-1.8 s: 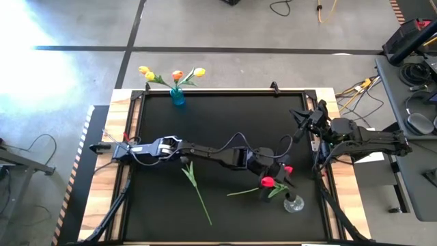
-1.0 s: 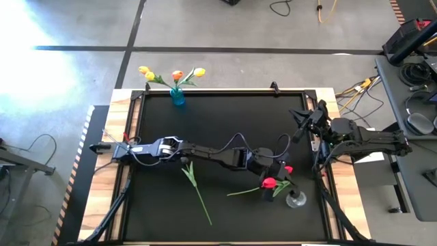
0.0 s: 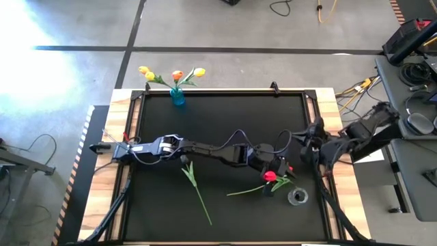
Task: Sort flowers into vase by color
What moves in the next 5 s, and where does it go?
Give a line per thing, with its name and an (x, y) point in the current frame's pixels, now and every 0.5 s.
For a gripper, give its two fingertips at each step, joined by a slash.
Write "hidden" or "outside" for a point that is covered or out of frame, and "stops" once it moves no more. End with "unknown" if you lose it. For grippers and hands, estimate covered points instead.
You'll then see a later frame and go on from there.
left gripper: (295, 179)/(297, 177) (296, 179)/(298, 177) (297, 178)/(299, 176) (298, 178)/(300, 176) (298, 177)/(300, 175) (298, 176)/(300, 174) (298, 176)/(300, 174) (296, 172)/(298, 170) (294, 167)/(297, 165) (293, 163)/(295, 160) (291, 159)/(293, 157)
right gripper: (290, 136)/(292, 132) (294, 168)/(297, 163) (293, 178)/(297, 172) (292, 182)/(295, 174) (290, 187)/(294, 177) (291, 187)/(294, 176) (293, 183)/(294, 178) (294, 183)/(296, 179) (295, 183)/(297, 179) (296, 184)/(298, 181) (295, 188)/(297, 184)

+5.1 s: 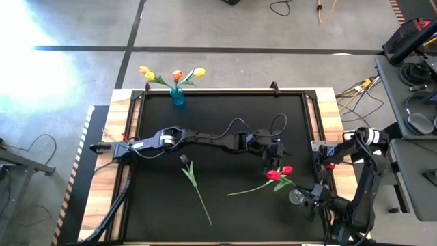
clear glass vase: (298, 196) (301, 199) (301, 200) (299, 200) (297, 201) (292, 197) (286, 192) (285, 191) (285, 193) (283, 196) (283, 197)
red tulip with open bloom: (286, 182) (281, 179) (278, 180) (278, 182) (278, 187) (274, 183) (271, 177) (267, 175) (277, 177) (277, 179) (275, 180)
left gripper: (291, 158)/(293, 156) (289, 160)/(291, 158) (289, 164)/(291, 162) (288, 164)/(290, 162) (286, 158)/(288, 156) (278, 150)/(279, 147) (253, 143)/(254, 141) (231, 142)/(231, 139) (225, 142)/(226, 140) stops
right gripper: (295, 189)/(296, 185) (296, 189)/(297, 186) (294, 191)/(295, 188) (293, 192)/(294, 189) (291, 193)/(293, 190) (288, 190)/(289, 187) (283, 185)/(285, 182) (281, 183)/(283, 181) (281, 183)/(284, 178) (279, 188)/(285, 180) (278, 189)/(285, 180)

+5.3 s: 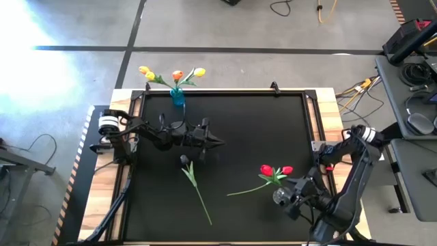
black tulip: (195, 187) (195, 187) (195, 187) (195, 187) (195, 187) (196, 187) (199, 174) (213, 148) (226, 119) (249, 119) (249, 118)
left gripper: (225, 144)/(226, 142) (208, 151)/(209, 148) (189, 172)/(194, 167) (190, 183)/(198, 177) (193, 193)/(203, 187) (198, 193)/(201, 191) (200, 182)/(203, 180) (213, 152)/(215, 150) (225, 122)/(226, 120) (247, 123)/(247, 121) (248, 123)/(248, 121)
right gripper: (278, 188)/(285, 179) (285, 175)/(290, 165) (283, 139)/(287, 133) (283, 136)/(286, 130) (283, 134)/(285, 128) (282, 134)/(285, 128) (281, 133)/(284, 128) (288, 123)/(291, 118) (294, 115)/(296, 109) (260, 132)/(264, 124) (249, 128)/(255, 121)

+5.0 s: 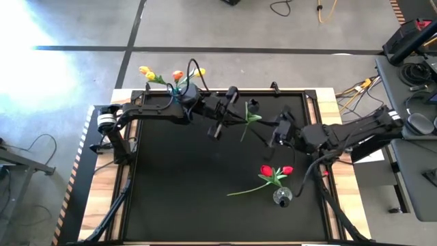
red tulip with open bloom: (274, 181) (274, 181) (274, 181) (274, 181) (277, 193) (280, 202) (281, 204) stops
black tulip: (249, 118) (250, 122) (274, 138) (298, 163) (294, 172) (291, 179) (289, 181) (289, 185) (288, 189) (288, 194) (287, 195)
left gripper: (248, 123)/(248, 121) (247, 124)/(248, 119) (236, 126)/(238, 118) (223, 126)/(225, 117) stops
right gripper: (249, 128)/(255, 121) (248, 125)/(250, 122) (272, 141)/(273, 138) (295, 170)/(296, 167) (290, 179)/(291, 176) (287, 184)/(288, 181) (286, 184)/(287, 182) (286, 186)/(287, 183) (287, 189)/(288, 186) (289, 191)/(289, 189) (287, 194)/(288, 191)

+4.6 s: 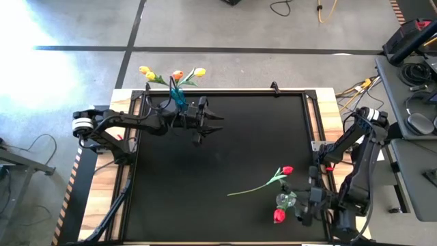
red tulip with open bloom: (282, 207) (282, 207) (282, 207) (283, 208) (283, 208) (283, 208) (283, 208) (282, 207) (287, 207) (293, 207) (292, 207)
black tulip: (287, 195) (287, 195) (271, 195) (277, 194) (278, 194) (278, 194) (278, 197) (276, 195) (279, 191) (283, 189) (286, 189)
left gripper: (223, 128)/(225, 118) (223, 128)/(225, 118) (223, 128)/(225, 118) (223, 129)/(225, 120) (221, 132)/(223, 125) (220, 133)/(221, 128) stops
right gripper: (289, 192)/(289, 189) (287, 195)/(288, 191) (282, 198)/(283, 189) (281, 193)/(283, 188) (281, 191)/(282, 182) (273, 190)/(275, 179) (265, 193)/(268, 182) (264, 190)/(267, 185) (270, 186)/(271, 183) (273, 184)/(275, 181) (275, 184)/(277, 178)

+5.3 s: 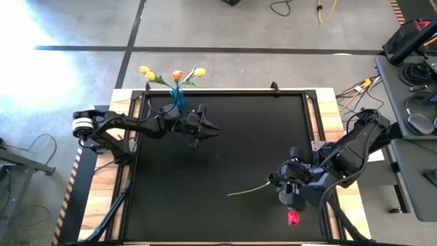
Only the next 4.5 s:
left gripper: (221, 135)/(222, 129) (223, 143)/(224, 138) (224, 145)/(225, 140) (224, 146)/(225, 140) (224, 143)/(225, 138) (224, 142)/(225, 137) (239, 160)/(241, 155) (255, 177)/(258, 173) (263, 186)/(267, 179) (262, 186)/(265, 181)
right gripper: (275, 184)/(279, 176) (288, 176)/(291, 168) (299, 183)/(301, 173) (307, 193)/(308, 182) (300, 200)/(300, 189) (294, 202)/(294, 191) (292, 201)/(292, 191) stops

